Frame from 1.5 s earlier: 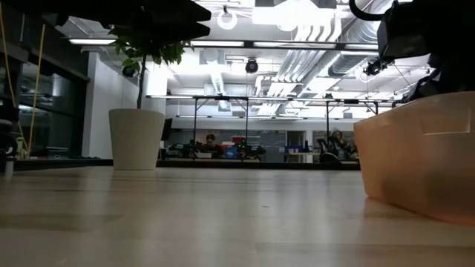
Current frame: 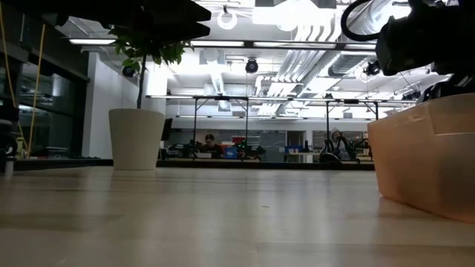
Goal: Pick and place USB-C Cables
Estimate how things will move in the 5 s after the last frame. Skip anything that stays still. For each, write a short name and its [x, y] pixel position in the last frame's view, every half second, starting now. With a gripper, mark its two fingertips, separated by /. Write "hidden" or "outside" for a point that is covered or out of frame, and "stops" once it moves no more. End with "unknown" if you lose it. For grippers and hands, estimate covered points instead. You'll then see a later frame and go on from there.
robot's left gripper: [209, 22]/[211, 9] [209, 22]/[211, 9] [209, 22]/[211, 9] [209, 19]/[211, 8] [178, 43]/[178, 42] [143, 69]/[143, 69] [134, 57]/[134, 57] [121, 54]/[121, 54] [125, 58]/[125, 58] stops
robot's right gripper: outside outside/[474, 168] [405, 6]/[385, 34] outside/[377, 7] outside/[378, 13] outside/[375, 14] outside/[376, 16] outside/[373, 19] [379, 11]/[377, 18] [382, 33]/[382, 33] [382, 22]/[382, 22]

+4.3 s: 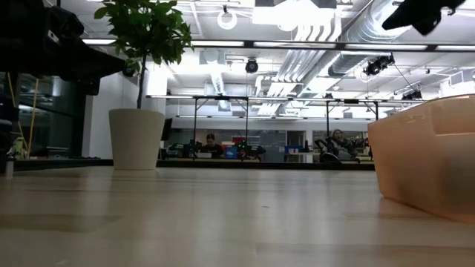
robot's right gripper: [382, 26]/[382, 26] [380, 27]/[380, 27] [373, 40]/[373, 40] [373, 64]/[373, 64] [375, 80]/[375, 80] [375, 81]/[375, 81] [377, 55]/[377, 55] [377, 62]/[377, 62] stops

